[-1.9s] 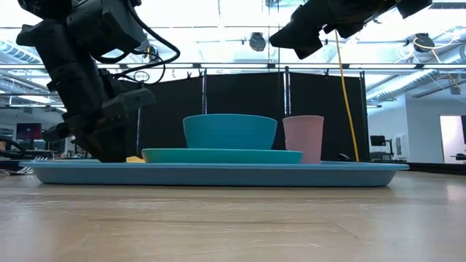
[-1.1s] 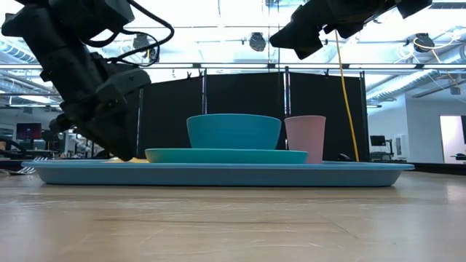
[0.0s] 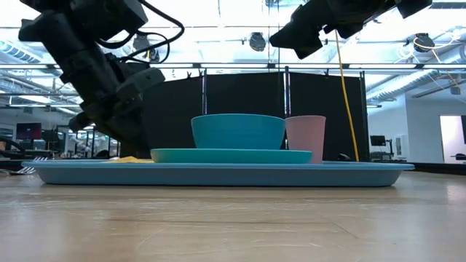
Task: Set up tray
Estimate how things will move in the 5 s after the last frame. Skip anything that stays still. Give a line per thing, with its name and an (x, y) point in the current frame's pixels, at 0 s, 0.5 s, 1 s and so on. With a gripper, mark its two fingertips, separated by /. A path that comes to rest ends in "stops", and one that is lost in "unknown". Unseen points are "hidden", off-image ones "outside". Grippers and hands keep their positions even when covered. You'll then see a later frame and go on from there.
fork with orange handle: (10, 171) (10, 171) (10, 171) (10, 171) (10, 171) (10, 171) (11, 171) (14, 171) (16, 171) (19, 171) (22, 170)
robot's left gripper: (149, 152)/(149, 152) (151, 139)/(152, 138) (115, 113)/(116, 112) (87, 130)/(87, 129) (41, 138)/(57, 138) outside/(22, 149) outside/(22, 161) outside/(4, 173) outside (4, 172)/(4, 172) (13, 168)/(13, 168)
robot's right gripper: (285, 26)/(267, 46) (285, 26)/(267, 46) (279, 32)/(262, 49) (283, 52)/(266, 64) (287, 59)/(270, 69) (302, 75)/(281, 83) stops

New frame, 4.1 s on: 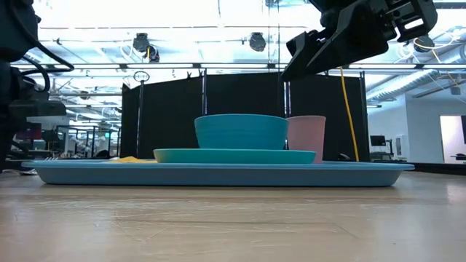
fork with orange handle: (16, 171) (19, 171) (22, 170) (25, 170) (25, 170) (25, 171) (24, 171) (32, 165) (39, 159) (58, 152) (83, 145)
robot's left gripper: outside (5, 171)/(5, 171) (21, 164)/(21, 164) (29, 151)/(31, 151) (16, 156)/(41, 153) (12, 171)/(37, 167) (8, 177)/(28, 175) (17, 176)/(19, 176) (34, 166)/(35, 166) (72, 143)/(73, 143) (105, 142)/(105, 141)

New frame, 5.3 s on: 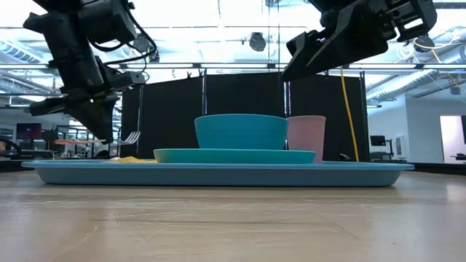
fork with orange handle: (98, 141) (102, 149) (106, 158) (106, 160) (107, 163) stops
robot's left gripper: (109, 143)/(110, 143) (114, 161)/(115, 161) (114, 160)/(115, 160) (110, 161)/(111, 161) (106, 170)/(110, 169) (108, 170)/(114, 168) (109, 169)/(114, 168) (108, 168)/(114, 167) (103, 169)/(119, 165) (106, 150)/(119, 146) (95, 137)/(107, 134)

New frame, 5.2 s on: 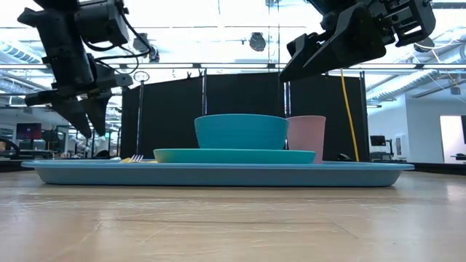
spoon with orange handle: (93, 162) (93, 162) (93, 162) (93, 162) (93, 162) (93, 162) (94, 159) (99, 153) (121, 136) (134, 138) (131, 152)
robot's left gripper: (92, 137)/(103, 136) (89, 138)/(100, 138) (87, 151)/(98, 151) (83, 161)/(94, 161) (79, 169)/(91, 170) (81, 172)/(90, 173) (89, 173)/(90, 173) (100, 158)/(101, 158) (132, 137)/(133, 137) (139, 139)/(140, 139) (138, 158)/(138, 158)

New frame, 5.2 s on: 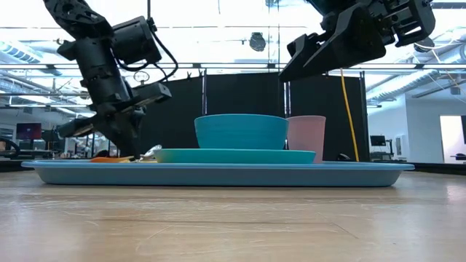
spoon with orange handle: (127, 157) (122, 159) (122, 159) (128, 156) hidden hidden (135, 165) stops
robot's left gripper: (136, 160)/(137, 159) (128, 162)/(129, 162) (128, 162)/(132, 161) (138, 159)/(143, 156) (136, 159)/(138, 158) (145, 173)/(152, 170) (149, 173)/(152, 171) (152, 171)/(153, 171) (151, 171)/(151, 171) (149, 170)/(150, 170) (157, 158)/(158, 158)

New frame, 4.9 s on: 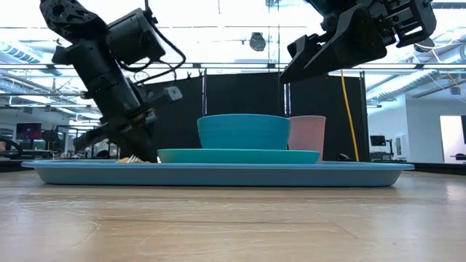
fork with orange handle: (111, 164) (111, 164) (111, 164) (111, 164) (111, 164) (113, 164) hidden hidden hidden hidden (122, 163)
robot's left gripper: (155, 164)/(156, 163) (148, 143)/(149, 143) (171, 129)/(171, 129) (140, 148)/(153, 142) (129, 167)/(143, 163) (138, 164)/(147, 161) (141, 170)/(147, 169) (141, 170)/(142, 170) (141, 169)/(143, 169) (139, 167)/(140, 167) (130, 168)/(132, 167)

